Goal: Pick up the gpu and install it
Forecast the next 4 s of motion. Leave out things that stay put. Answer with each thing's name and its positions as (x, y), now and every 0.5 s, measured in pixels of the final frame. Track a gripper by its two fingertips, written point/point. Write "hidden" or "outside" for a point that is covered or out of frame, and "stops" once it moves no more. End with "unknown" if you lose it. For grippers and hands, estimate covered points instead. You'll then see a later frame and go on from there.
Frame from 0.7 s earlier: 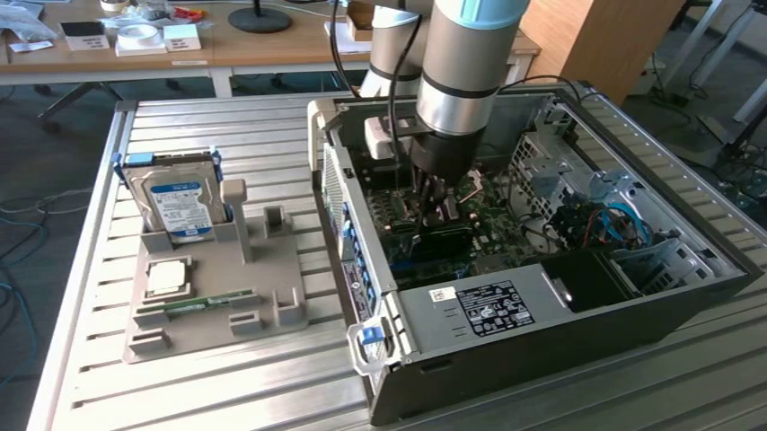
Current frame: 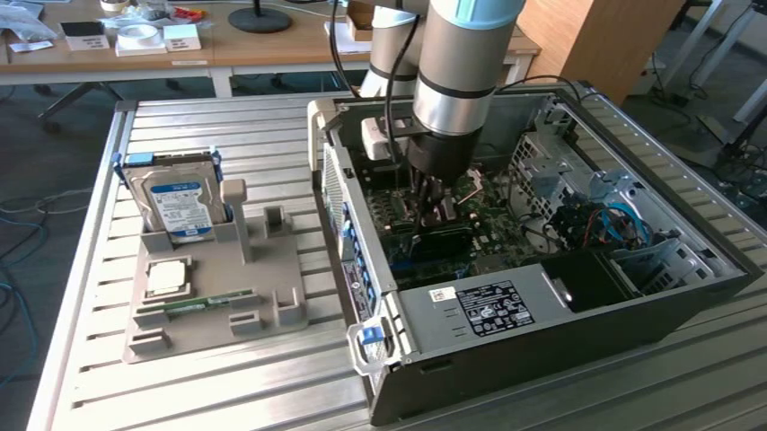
gripper: (422, 232)/(422, 232) (422, 232)/(422, 233) (422, 232)/(422, 233) (423, 230)/(423, 230) (424, 224)/(425, 224) (428, 220)/(428, 220) (431, 216)/(431, 217) (434, 211)/(434, 211) (435, 206)/(436, 206)

